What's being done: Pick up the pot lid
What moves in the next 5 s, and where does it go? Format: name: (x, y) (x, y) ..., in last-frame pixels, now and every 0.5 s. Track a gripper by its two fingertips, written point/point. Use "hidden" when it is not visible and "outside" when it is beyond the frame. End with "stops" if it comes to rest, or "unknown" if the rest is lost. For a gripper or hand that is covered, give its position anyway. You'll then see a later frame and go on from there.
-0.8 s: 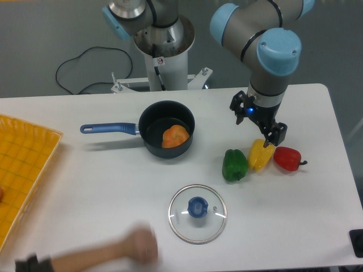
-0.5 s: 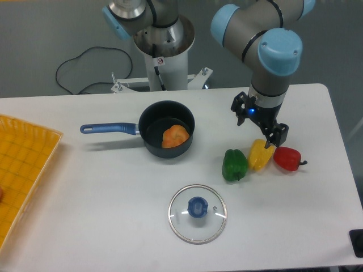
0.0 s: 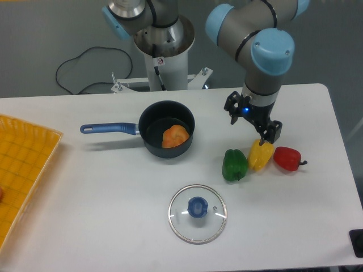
gripper: (259, 144)/(234, 124) (253, 135)/(223, 123) (240, 158)/(208, 150) (233, 175)/(201, 170) (220, 191)/(189, 187) (216, 194)/(185, 189) (215, 202)/(185, 197) (213, 206)/(183, 201) (211, 210)/(181, 205) (208, 210)/(184, 206) (204, 209)/(188, 207)

